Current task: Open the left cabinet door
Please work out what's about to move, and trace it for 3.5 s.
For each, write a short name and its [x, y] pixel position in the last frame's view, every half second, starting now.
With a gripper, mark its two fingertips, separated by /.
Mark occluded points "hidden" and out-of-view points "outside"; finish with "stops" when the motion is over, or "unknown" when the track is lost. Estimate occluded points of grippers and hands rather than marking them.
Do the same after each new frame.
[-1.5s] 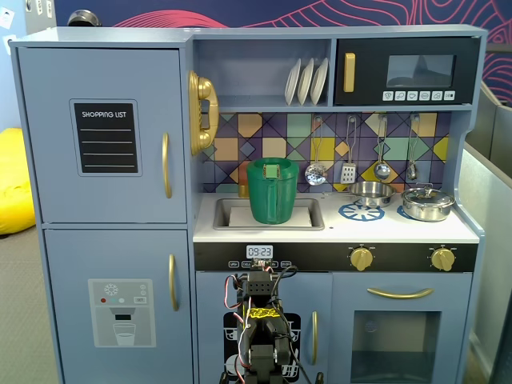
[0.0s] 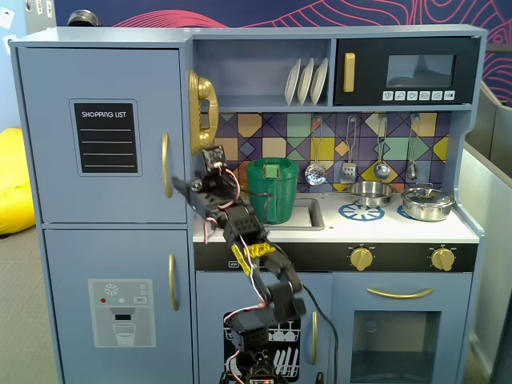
blue cabinet door with shopping list: [107, 136] [107, 137] [103, 140] [99, 142] [99, 143] [86, 148] [74, 152] [74, 152]
gripper: [196, 171]/[184, 175] [168, 162]/[155, 166] [145, 160]/[132, 167] [184, 170]/[171, 175] [201, 171]/[189, 173] [146, 182]/[136, 188] [190, 212]/[181, 214] [268, 326]/[266, 325]

